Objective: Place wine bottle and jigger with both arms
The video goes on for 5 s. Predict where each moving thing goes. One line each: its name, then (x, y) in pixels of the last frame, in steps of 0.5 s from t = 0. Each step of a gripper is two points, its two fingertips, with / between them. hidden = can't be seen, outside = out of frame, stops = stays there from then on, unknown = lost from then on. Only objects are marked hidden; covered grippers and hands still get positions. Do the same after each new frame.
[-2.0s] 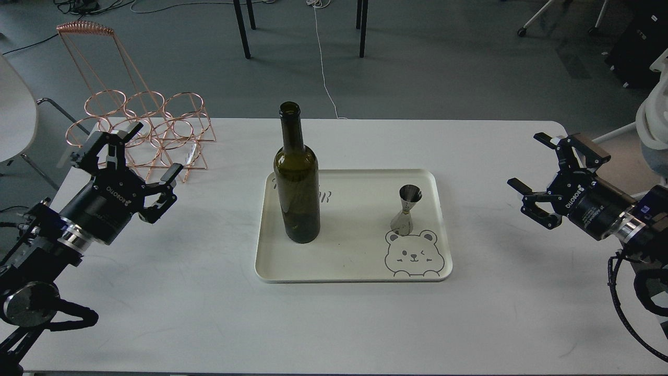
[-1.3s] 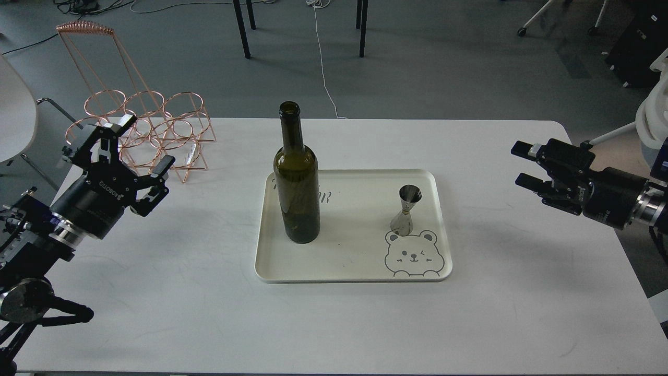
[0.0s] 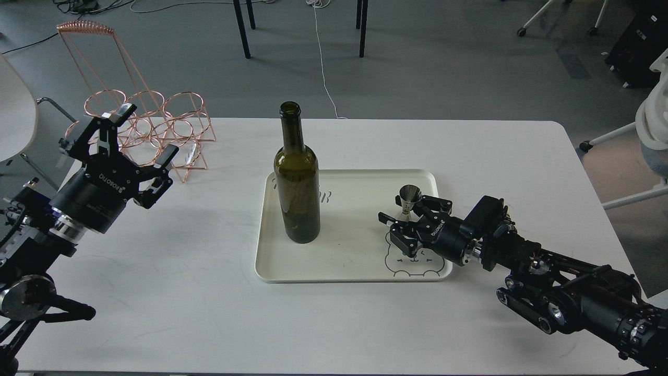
steel jigger: (406, 210) (450, 183) (501, 170) (516, 189) (521, 199) stops
robot's left gripper: (132, 106)/(173, 144) (133, 105)/(174, 144) (135, 106)/(175, 144) (136, 104)/(177, 143) (136, 104)/(177, 143) (135, 104)/(177, 143) (118, 74)/(159, 114) (215, 77)/(212, 88) (285, 145)/(259, 111) (310, 142)/(285, 113) (318, 116)/(312, 110)
robot's right gripper: (384, 211)/(389, 206) (402, 189)/(406, 186) (494, 159)/(499, 158) (511, 180)/(517, 179) (496, 188)/(522, 182) (516, 209)/(548, 199) (565, 191)/(593, 198) (647, 74)/(606, 122) outside/(615, 116) outside/(621, 118) outside/(621, 119)

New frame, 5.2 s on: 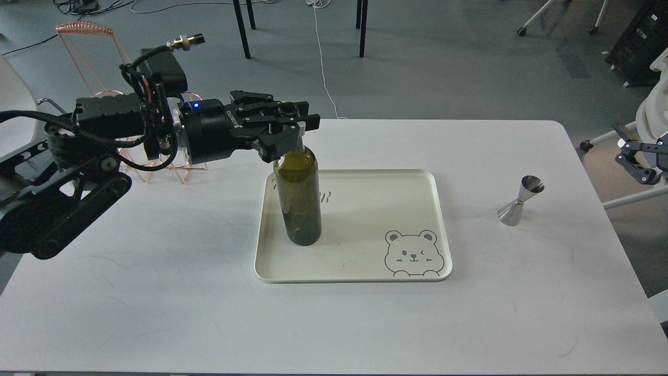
dark green wine bottle: (297, 182) (265, 108) (218, 61) (171, 69) (145, 75) (149, 80) (155, 92) (163, 108) (163, 113) stops
robot's left gripper: (315, 113)/(313, 111) (302, 21)/(299, 19) outside outside outside outside (154, 7)/(150, 4) (165, 34)/(156, 30) (168, 45)/(149, 38) (152, 31)/(112, 20) outside
robot's right gripper: outside/(620, 119) outside/(620, 119) outside/(618, 121) outside/(619, 120) outside/(619, 121) outside/(620, 121) outside/(620, 125) outside/(619, 129) outside/(618, 130) outside/(618, 129) (637, 88)/(587, 129)

